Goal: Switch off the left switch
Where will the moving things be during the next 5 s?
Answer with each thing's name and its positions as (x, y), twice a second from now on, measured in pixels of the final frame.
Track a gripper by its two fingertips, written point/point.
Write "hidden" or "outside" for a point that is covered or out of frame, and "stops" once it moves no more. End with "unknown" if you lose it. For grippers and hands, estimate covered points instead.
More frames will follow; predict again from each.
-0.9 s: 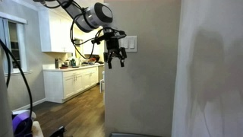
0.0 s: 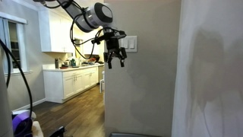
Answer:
gripper: (122, 67)/(111, 69) (122, 67)/(111, 69) (122, 67)/(111, 69) (122, 67)/(111, 69) (122, 67)/(111, 69) (127, 64)/(114, 67) (133, 58)/(120, 63) (135, 59)/(125, 62) (132, 56)/(129, 57) (129, 52)/(129, 52) (124, 51)/(124, 51)

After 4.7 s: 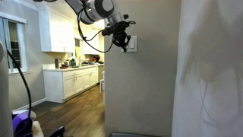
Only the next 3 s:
gripper: (126, 52)/(125, 52) (126, 50)/(125, 50) (127, 48)/(127, 48) (126, 48)/(126, 48) (126, 48)/(126, 48) (130, 49)/(130, 49) (130, 52)/(128, 52)

